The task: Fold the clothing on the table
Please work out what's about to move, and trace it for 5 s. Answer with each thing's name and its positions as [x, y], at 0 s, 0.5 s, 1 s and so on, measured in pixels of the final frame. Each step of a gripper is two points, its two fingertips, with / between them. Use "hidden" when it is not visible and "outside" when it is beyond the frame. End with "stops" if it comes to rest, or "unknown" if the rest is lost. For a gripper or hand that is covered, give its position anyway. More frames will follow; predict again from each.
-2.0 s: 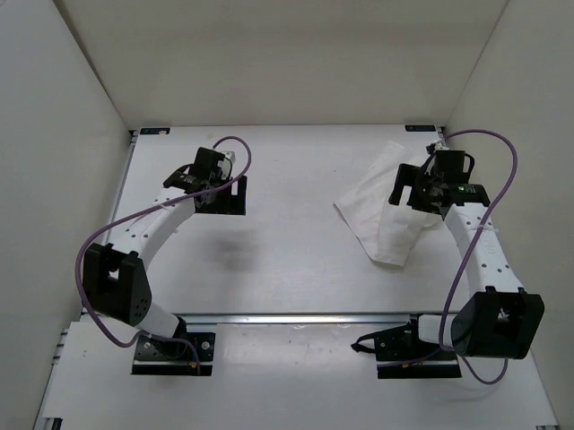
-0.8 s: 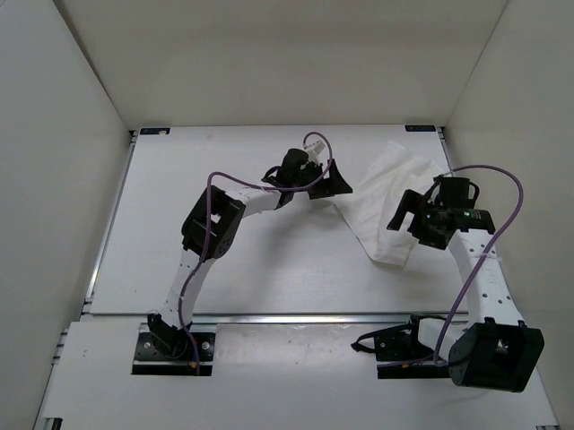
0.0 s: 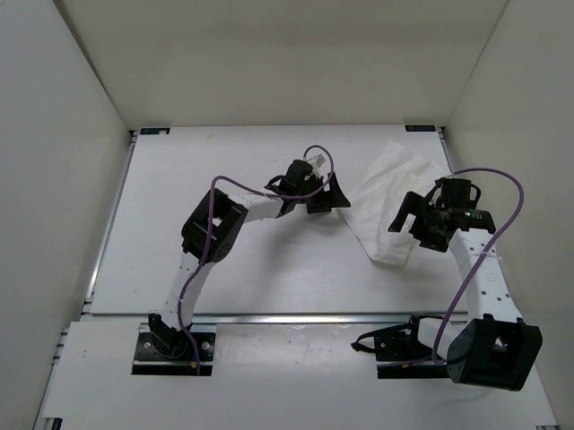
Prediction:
white pleated skirt: [391, 203] [391, 203] [360, 181] [297, 137] [288, 124] [280, 111] [201, 184] [335, 159] [285, 201] [275, 204] [265, 205]
robot's left gripper: [329, 210]/[348, 206] [342, 211]/[356, 206] [349, 185]/[349, 185] [213, 34]/[213, 34] [326, 202]/[326, 202] [336, 137]/[336, 137] [288, 136]/[288, 136] [322, 92]/[322, 92] [240, 209]/[240, 209] [219, 228]/[219, 228] [203, 225]/[203, 225]
robot's right gripper: [390, 230]/[418, 243] [390, 230]/[419, 242] [392, 226]/[420, 239] [397, 208]/[426, 219] [407, 208]/[436, 220] [409, 201]/[439, 214] [407, 200]/[437, 212] [407, 199]/[437, 211] [398, 200]/[427, 210] [327, 228]/[351, 230] [284, 227]/[307, 227]

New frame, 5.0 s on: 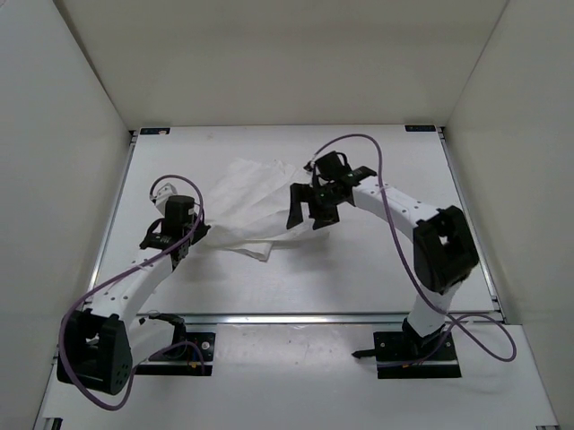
white pleated skirt: [265, 205] [263, 205] [262, 204] [261, 201] [260, 198] [259, 196] [259, 196] [259, 196] [259, 196] [259, 196] [280, 200]
robot's left gripper: [203, 225]/[203, 225] [201, 220]/[201, 220] [205, 219]/[205, 219] [208, 220]/[208, 220] [215, 226]/[215, 226] [216, 231]/[216, 231] [216, 232]/[216, 232] [216, 228]/[216, 228] [212, 225]/[212, 225] [213, 221]/[213, 221] [232, 224]/[232, 224]
robot's right gripper: [288, 228]/[311, 228] [281, 233]/[302, 230] [302, 230]/[323, 229] [313, 224]/[313, 224] [281, 109]/[300, 107] [304, 229]/[326, 226] [277, 231]/[297, 229] [273, 227]/[282, 226] [275, 234]/[291, 231] [285, 235]/[285, 235] [323, 225]/[323, 225]

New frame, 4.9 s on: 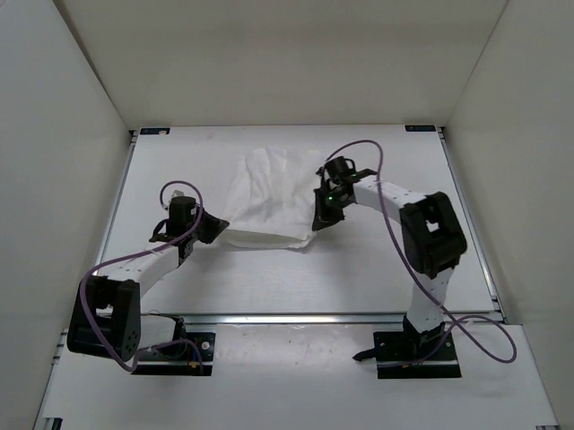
white pleated skirt: [276, 199] [296, 203] [304, 207] [306, 208] [306, 208] [306, 208] [305, 208] [305, 193] [304, 193] [297, 179] [312, 130]
robot's left gripper: [226, 223]/[226, 223] [244, 234]/[245, 232] [229, 228]/[253, 217] [242, 244]/[265, 243] [253, 247]/[255, 247] [252, 249]/[253, 249] [255, 255]/[256, 255] [257, 200]/[258, 200] [250, 169]/[251, 169] [246, 152]/[248, 152] [257, 83]/[258, 83]
robot's right gripper: [315, 229]/[315, 229] [337, 236]/[337, 236] [346, 238]/[346, 238] [347, 238]/[347, 238] [345, 238]/[345, 238] [336, 244]/[350, 247] [338, 251]/[339, 251] [348, 191]/[348, 191] [352, 173]/[352, 173] [353, 158]/[353, 158] [370, 92]/[370, 92]

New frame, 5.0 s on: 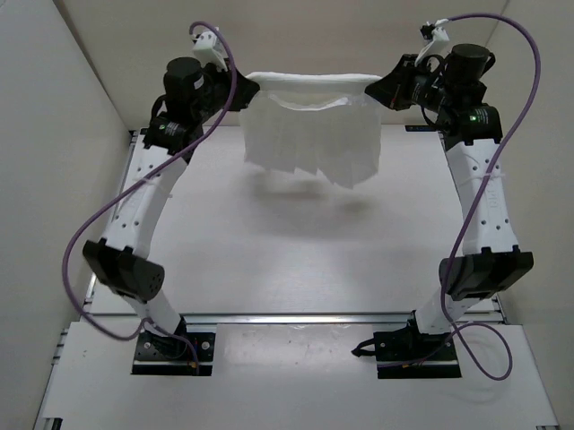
white pleated skirt: [312, 127] [315, 163] [314, 122] [288, 192] [305, 167] [306, 189] [292, 240] [287, 221] [287, 212] [292, 228] [297, 244]
robot's left gripper: [258, 82]/[259, 82] [261, 125]/[262, 125] [262, 78]/[263, 78] [242, 164]/[243, 165] [260, 119]/[261, 119] [257, 124]/[258, 124] [243, 245]/[244, 245] [244, 245]/[245, 245] [257, 112]/[258, 112] [249, 229]/[250, 229] [243, 273]/[244, 273]
robot's right gripper: [370, 91]/[370, 91] [371, 119]/[371, 119] [376, 84]/[376, 84] [350, 181]/[350, 181] [358, 123]/[358, 123] [366, 136]/[366, 136] [345, 261]/[345, 261] [341, 246]/[341, 246] [361, 119]/[361, 119] [349, 235]/[349, 235] [343, 275]/[343, 275]

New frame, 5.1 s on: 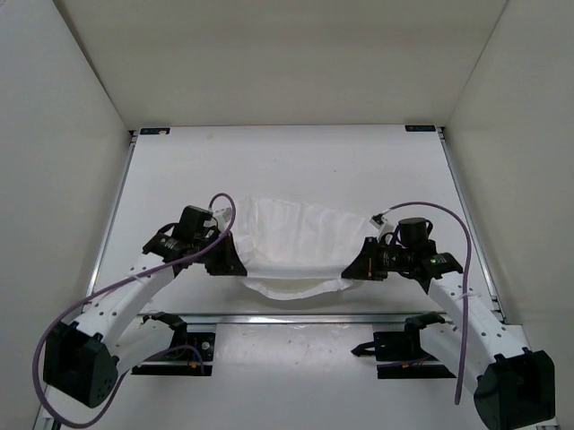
white pleated skirt: [298, 247] [308, 179] [314, 132] [302, 187] [290, 242] [283, 272] [283, 272] [282, 272] [279, 267] [289, 242] [290, 212]
robot's left gripper: [245, 270]/[246, 269] [259, 171]/[260, 170] [263, 132]/[264, 133] [243, 255]/[244, 255] [246, 261]/[247, 261] [224, 245]/[250, 238] [226, 258]/[228, 257] [238, 280]/[238, 280] [229, 278]/[229, 278] [246, 243]/[246, 243] [255, 212]/[255, 212]
robot's right gripper: [344, 275]/[344, 275] [354, 175]/[354, 175] [369, 138]/[369, 138] [346, 267]/[346, 267] [342, 263]/[342, 263] [340, 228]/[351, 232] [342, 238]/[350, 240] [336, 246]/[343, 247] [332, 250]/[339, 251] [337, 232]/[337, 232] [373, 185]/[373, 185]

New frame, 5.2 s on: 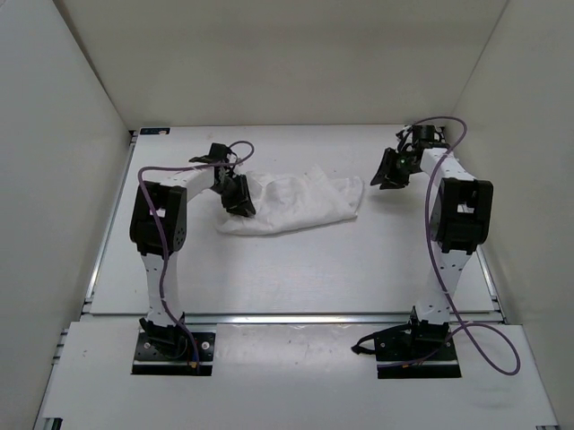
white pleated skirt: [290, 202] [283, 203] [282, 203] [281, 202] [282, 201] [280, 199] [279, 199] [285, 199] [299, 199] [306, 214] [299, 215]
robot's left gripper: [246, 215]/[255, 212] [230, 204]/[254, 197] [220, 224]/[238, 218] [229, 225]/[229, 225] [224, 225]/[237, 221] [221, 199]/[236, 195] [229, 195]/[231, 194] [235, 206]/[235, 206] [272, 216]/[272, 216] [302, 230]/[302, 230] [295, 224]/[295, 224]
robot's right gripper: [371, 185]/[377, 187] [334, 192]/[345, 194] [330, 203]/[343, 204] [335, 207]/[335, 207] [344, 203]/[351, 206] [334, 210]/[350, 213] [327, 206]/[344, 208] [332, 209]/[332, 209] [348, 182]/[348, 182] [303, 205]/[303, 205] [300, 232]/[300, 232]

